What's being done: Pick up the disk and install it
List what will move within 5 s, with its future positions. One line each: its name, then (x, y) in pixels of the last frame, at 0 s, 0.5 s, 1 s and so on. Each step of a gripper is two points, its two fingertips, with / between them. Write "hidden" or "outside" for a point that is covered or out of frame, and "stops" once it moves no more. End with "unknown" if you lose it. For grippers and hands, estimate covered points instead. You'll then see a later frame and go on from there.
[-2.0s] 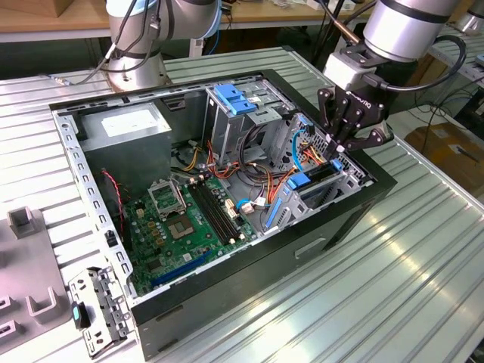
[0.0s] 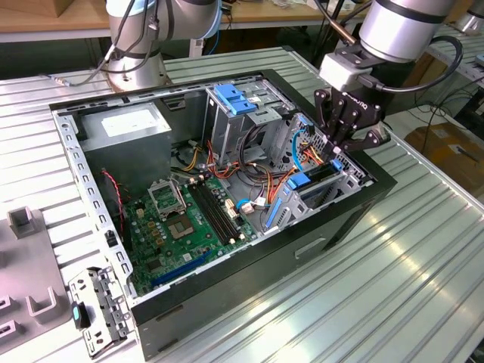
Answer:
gripper: (329, 156)/(329, 157) (328, 157)/(328, 157) (328, 157)/(328, 157) (328, 157)/(328, 157) (329, 154)/(330, 154) (334, 146)/(334, 147) (336, 140)/(336, 140) (332, 134)/(332, 135) (323, 127)/(324, 127) (316, 122)/(316, 122) (315, 122)/(315, 122)

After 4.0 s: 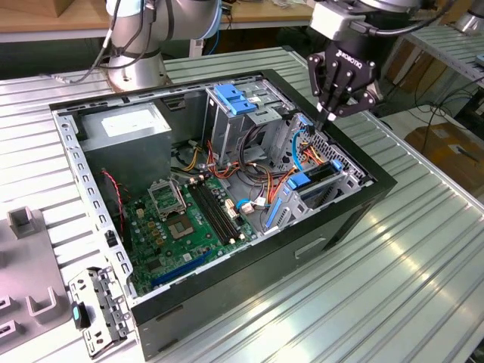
gripper: (323, 127)/(324, 127) (316, 122)/(316, 122) (315, 122)/(315, 122) (312, 122)/(312, 122) (313, 124)/(316, 126) (318, 127)/(321, 129) (318, 131)/(322, 133) (316, 136)/(319, 138) (316, 137)/(319, 139) stops

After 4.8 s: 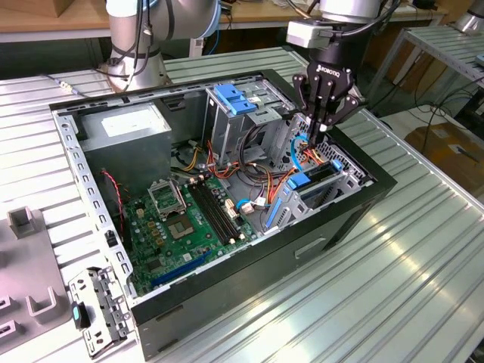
gripper: (316, 139)/(319, 141) (314, 142)/(317, 143) (313, 142)/(316, 143) (313, 142)/(316, 143) (314, 142)/(316, 144) (315, 145)/(318, 147) (315, 148)/(318, 149) (317, 152)/(320, 154) (321, 158)/(324, 160) stops

